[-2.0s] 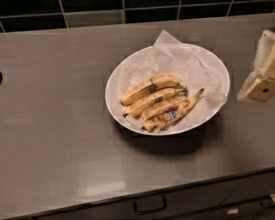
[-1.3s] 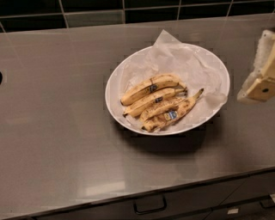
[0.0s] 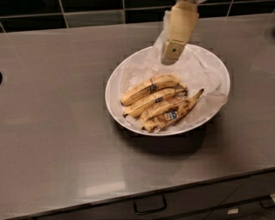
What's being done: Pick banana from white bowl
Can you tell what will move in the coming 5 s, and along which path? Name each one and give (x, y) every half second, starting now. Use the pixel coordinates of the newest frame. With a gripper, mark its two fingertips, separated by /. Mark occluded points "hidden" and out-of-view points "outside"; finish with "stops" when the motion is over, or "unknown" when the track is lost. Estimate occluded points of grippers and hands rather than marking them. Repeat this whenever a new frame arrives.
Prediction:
robot gripper: (168, 63)/(167, 31) (164, 72)/(160, 37) (160, 81)/(153, 42) (157, 87)/(151, 46) (155, 92)/(150, 50) (152, 98)/(148, 56) (149, 103)/(145, 64) (153, 101)/(149, 66) (156, 102)/(152, 68) (154, 99)/(150, 71) (152, 97)/(148, 71)

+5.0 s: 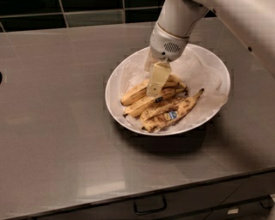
robot gripper: (152, 97)/(148, 71) (150, 96)/(147, 73) (149, 95)/(146, 75) (148, 94)/(146, 77) (149, 97)/(147, 78) (150, 100)/(147, 80) stops

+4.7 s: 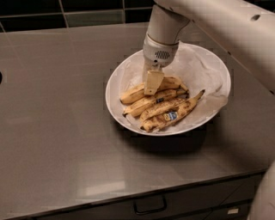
bruised banana with blue sticker: (173, 115) (171, 116) (170, 117) (169, 118) stops
robot gripper: (149, 96)/(147, 82) (150, 96)/(147, 81) (151, 95)/(147, 80) (151, 95)/(147, 79) stops

